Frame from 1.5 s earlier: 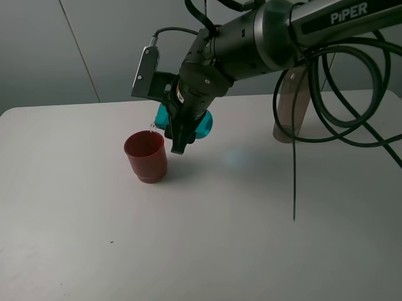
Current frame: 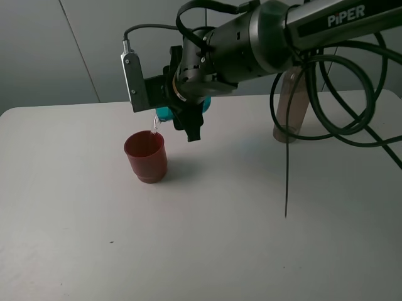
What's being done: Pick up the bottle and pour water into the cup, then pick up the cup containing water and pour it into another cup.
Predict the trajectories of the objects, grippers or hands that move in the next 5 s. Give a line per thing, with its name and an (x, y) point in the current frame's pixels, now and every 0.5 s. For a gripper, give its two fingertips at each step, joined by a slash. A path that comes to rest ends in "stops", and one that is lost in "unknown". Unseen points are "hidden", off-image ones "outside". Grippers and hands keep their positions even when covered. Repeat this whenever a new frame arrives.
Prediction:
teal translucent cup: (182, 104) (177, 96) (172, 90) (164, 87) (159, 87) (161, 85) (182, 86) (217, 106) (219, 124) (213, 138) (213, 142)
black robot gripper: (178, 124)/(176, 88) (181, 117)/(169, 79) (179, 113)/(158, 72) (176, 109)/(148, 66) (172, 110)/(142, 66) (167, 107)/(149, 66) (168, 101)/(187, 71) (199, 115)/(226, 95) (202, 128)/(230, 115) (195, 142)/(226, 127) (189, 131)/(225, 113)

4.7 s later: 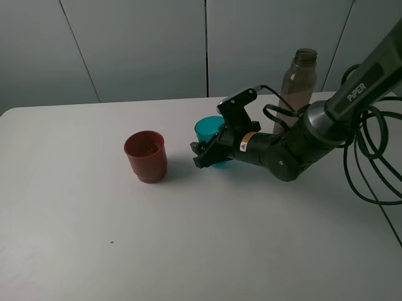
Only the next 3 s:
black robot gripper: (193, 146)/(225, 130) (188, 124)/(226, 105) (215, 124)/(252, 100) outside outside outside outside

